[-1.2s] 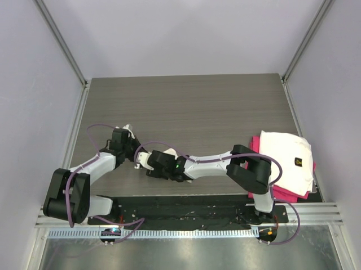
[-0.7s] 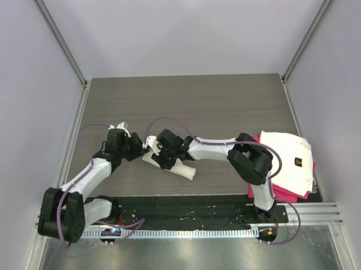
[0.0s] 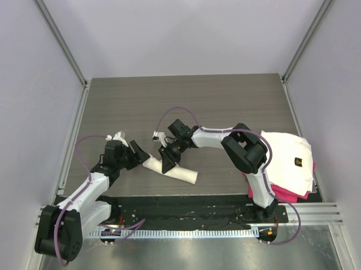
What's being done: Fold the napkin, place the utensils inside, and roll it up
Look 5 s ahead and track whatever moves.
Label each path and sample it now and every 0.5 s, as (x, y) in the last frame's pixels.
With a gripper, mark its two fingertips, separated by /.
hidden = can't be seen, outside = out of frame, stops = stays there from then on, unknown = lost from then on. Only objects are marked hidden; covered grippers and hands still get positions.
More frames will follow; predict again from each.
robot's left gripper: (140, 160)/(149, 155) (148, 160)/(150, 159) (150, 159)/(150, 159) (151, 159)/(151, 159) (148, 160)/(151, 158) (140, 160)/(150, 154) (144, 161)/(152, 157) (150, 161)/(152, 160) stops
robot's right gripper: (163, 173)/(164, 171) (163, 173)/(165, 171) (165, 167)/(172, 155) (163, 175)/(168, 161) (164, 171)/(166, 165) (164, 172)/(166, 168) (164, 172)/(166, 171) (164, 171)/(166, 170) (163, 161)/(170, 152) (164, 175)/(169, 159) (168, 171)/(171, 163)

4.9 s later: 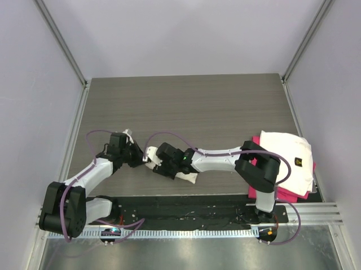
rolled white napkin: (171, 169) (173, 166) (173, 168) (173, 169) (173, 167) (174, 166) (174, 166) (179, 160) (206, 140) (217, 134) (218, 134)
robot's left gripper: (149, 160)/(150, 160) (141, 155)/(150, 151) (144, 156)/(153, 152) (152, 158)/(154, 157) (154, 157)/(154, 157) (154, 157)/(154, 157) (154, 157)/(155, 157) (140, 153)/(155, 145) (120, 131)/(137, 122) (116, 132)/(135, 124) (111, 127)/(131, 122)
robot's right gripper: (167, 172)/(171, 161) (169, 169)/(171, 167) (169, 171)/(170, 171) (169, 172)/(171, 172) (167, 160)/(176, 151) (164, 168)/(171, 152) (167, 171)/(173, 155) (170, 166)/(175, 158) (203, 135)/(212, 134) (207, 131)/(222, 131) (212, 106)/(231, 105)

